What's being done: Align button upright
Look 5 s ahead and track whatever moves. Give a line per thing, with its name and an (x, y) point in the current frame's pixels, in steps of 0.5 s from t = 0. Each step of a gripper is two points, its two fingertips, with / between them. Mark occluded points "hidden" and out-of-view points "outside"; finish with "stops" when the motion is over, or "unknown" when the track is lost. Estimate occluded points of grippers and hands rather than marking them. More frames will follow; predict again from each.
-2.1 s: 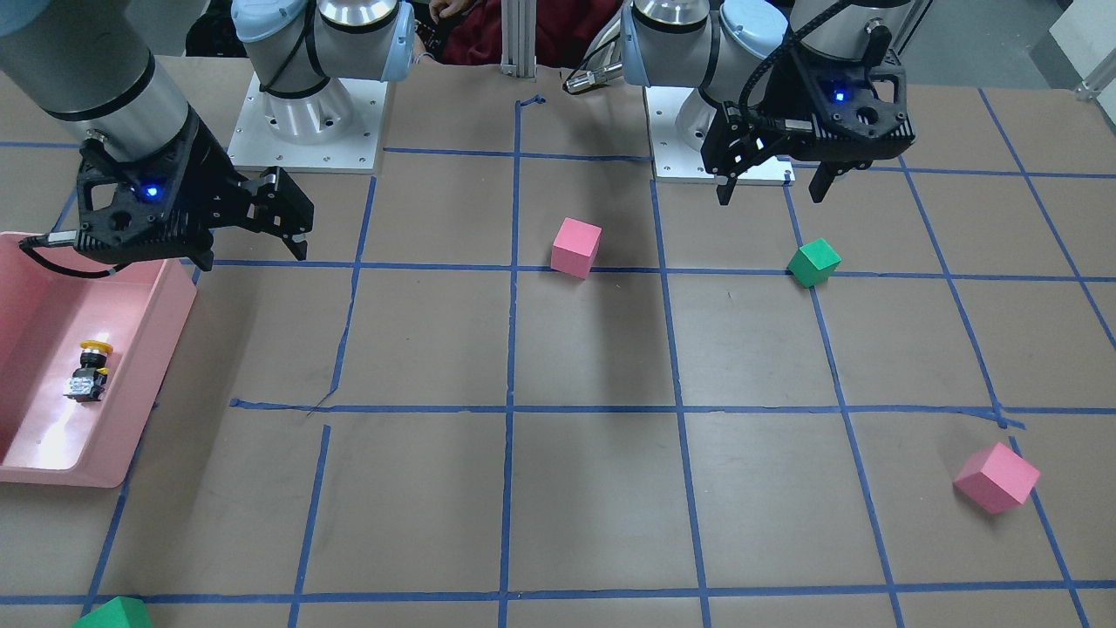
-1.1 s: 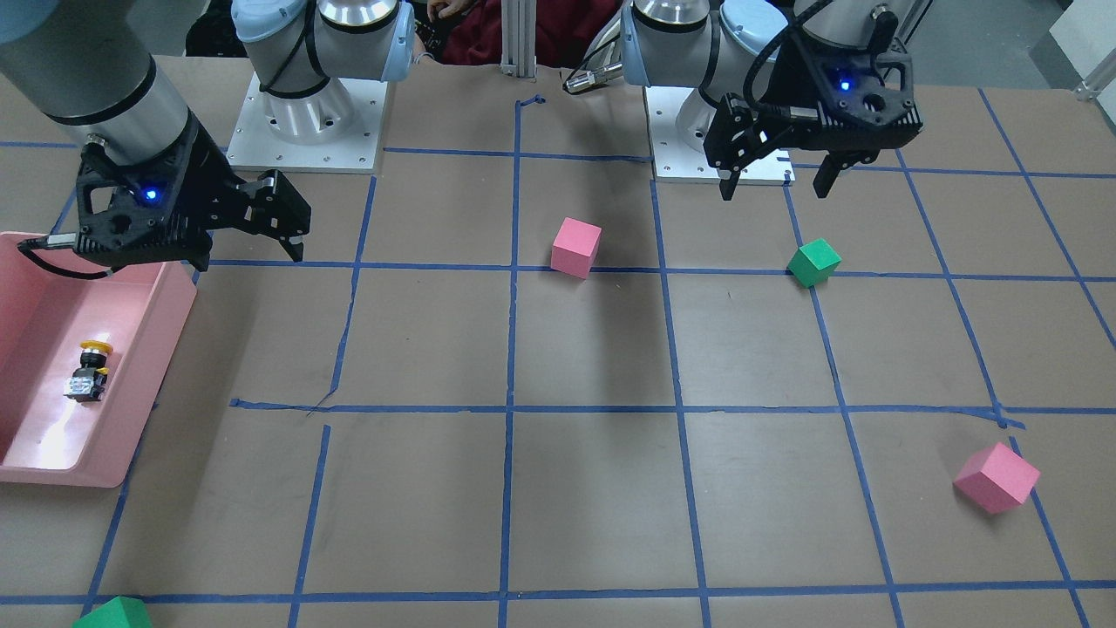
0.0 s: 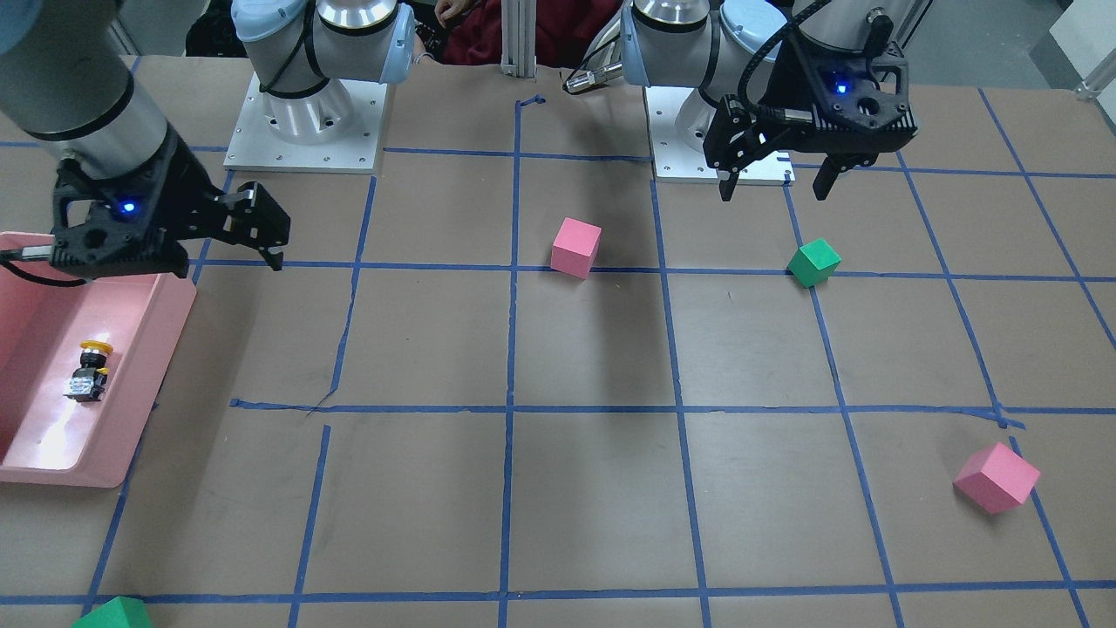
yellow-capped push button: (89, 370) (89, 370) (89, 370) (89, 370) (89, 370) (89, 370) (89, 370) (71, 370) (21, 370) (83, 385) (148, 400)
robot's right gripper: (276, 262)/(190, 269) (165, 288)/(80, 282) (82, 326)/outside (59, 354)/outside (90, 361)/(20, 362) (107, 366)/(43, 368) (118, 369)/(58, 371) (104, 370)/(74, 371) (60, 367)/(30, 367) (37, 365)/(2, 366) (164, 388)/(129, 389)

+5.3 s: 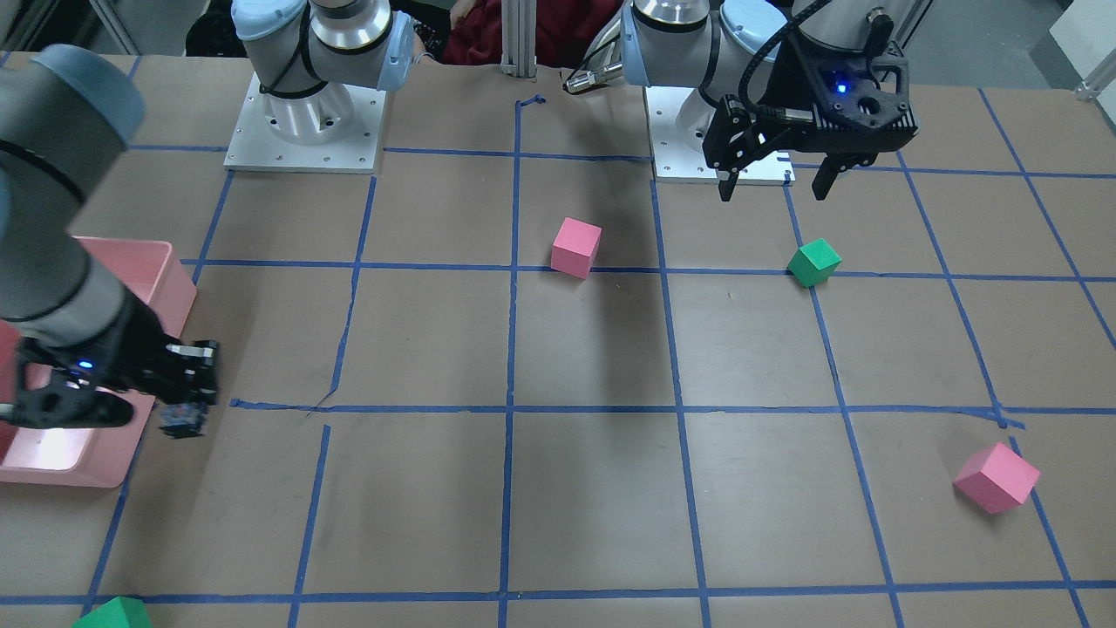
yellow-capped push button: (183, 408) (349, 440) (459, 461) hidden (528, 455) stops
robot's left gripper: (809, 194)/(724, 196) (809, 194)/(724, 196) (810, 194)/(724, 196) (810, 194)/(724, 196) (810, 193)/(725, 196) (825, 191)/(737, 196) (796, 247)/(707, 249) (673, 329)/(593, 325) (596, 392)/(524, 387) (572, 446)/(507, 443) (563, 449)/(502, 449)
robot's right gripper: (266, 404)/(233, 405) (404, 431)/(373, 430) (498, 450)/(468, 448) (538, 451)/(510, 451) (552, 448)/(510, 448) (527, 436)/(458, 439) (406, 399)/(328, 398) (289, 317)/(204, 314) (282, 268)/(195, 267) (290, 259)/(206, 258) (292, 251)/(209, 248)

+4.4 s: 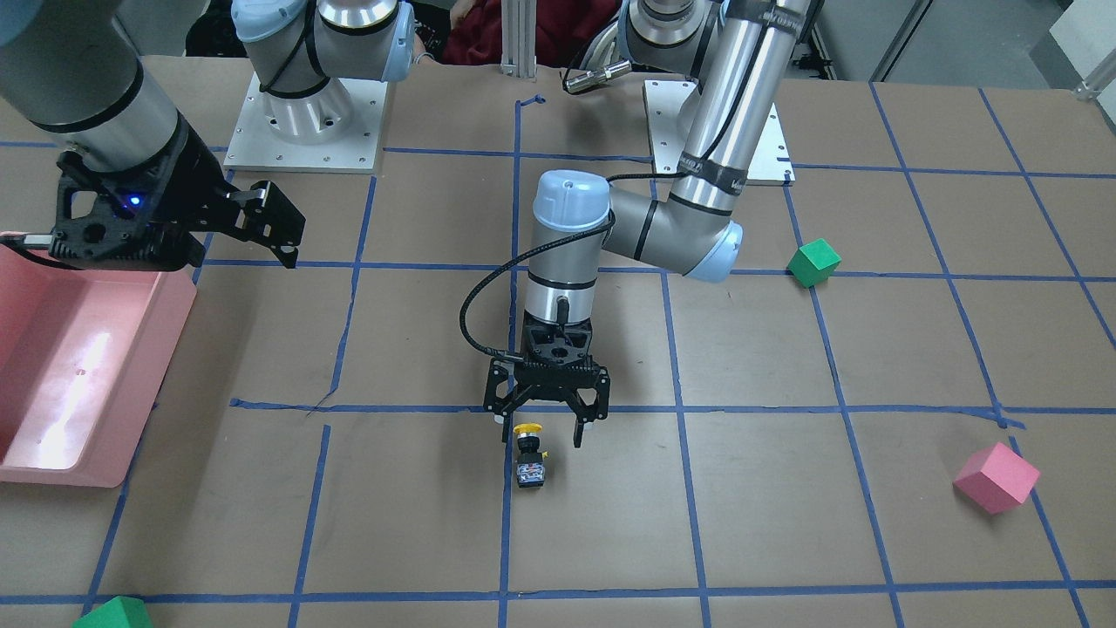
yellow-capped push button: (528, 455) (528, 455) (528, 455) (524, 454) (516, 452) (508, 450) (508, 437) (511, 417) (508, 406) (504, 395) (503, 392)
robot's left gripper: (573, 443)/(507, 439) (564, 449)/(502, 449) (559, 448)/(502, 449) (545, 450)/(510, 450) (533, 456)/(507, 455) (518, 435)/(491, 434) (524, 392)/(499, 396) (518, 397)/(496, 406) (520, 394)/(498, 404) (510, 378)/(489, 389) (514, 381)/(487, 394)
robot's right gripper: (288, 259)/(204, 258) (292, 253)/(209, 251) (293, 238)/(210, 235) (299, 245)/(215, 241) (295, 245)/(209, 240) (273, 260)/(183, 253) (277, 254)/(187, 247) (289, 247)/(199, 242) (290, 244)/(198, 239) (294, 244)/(204, 239) (298, 245)/(209, 240)

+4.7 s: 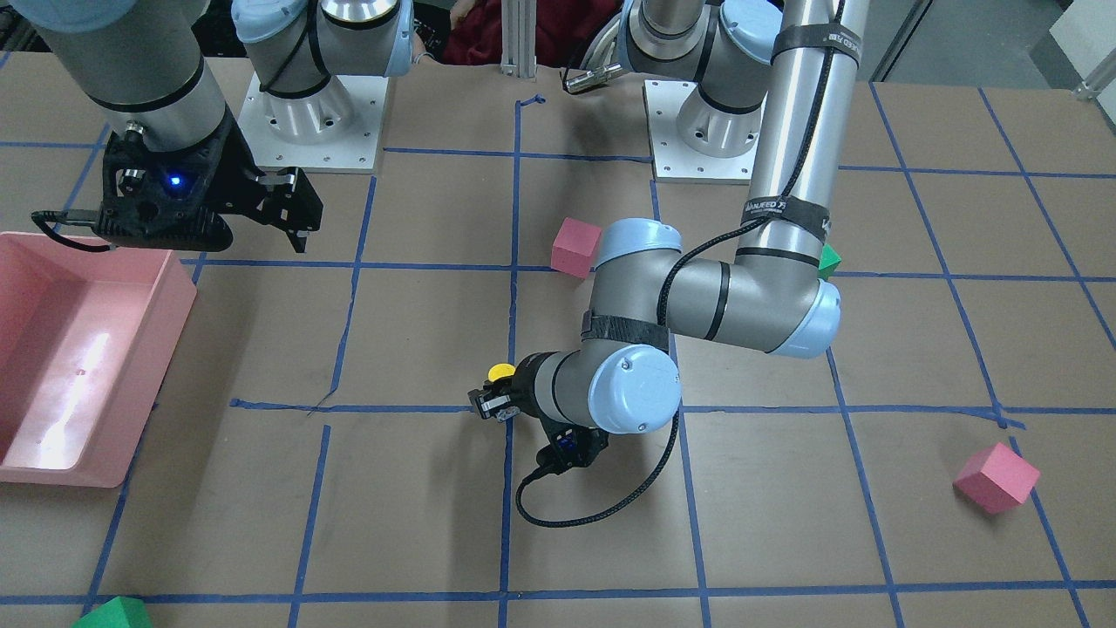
robot's left gripper: (507, 377)/(486, 388) (531, 382)/(486, 403) (594, 393)/(532, 415) (682, 343)/(604, 343) (738, 307)/(651, 288) (785, 284)/(693, 268) (793, 230)/(704, 220) (780, 212)/(695, 206) (778, 211)/(694, 204) (784, 217)/(700, 211) (789, 214)/(704, 208)

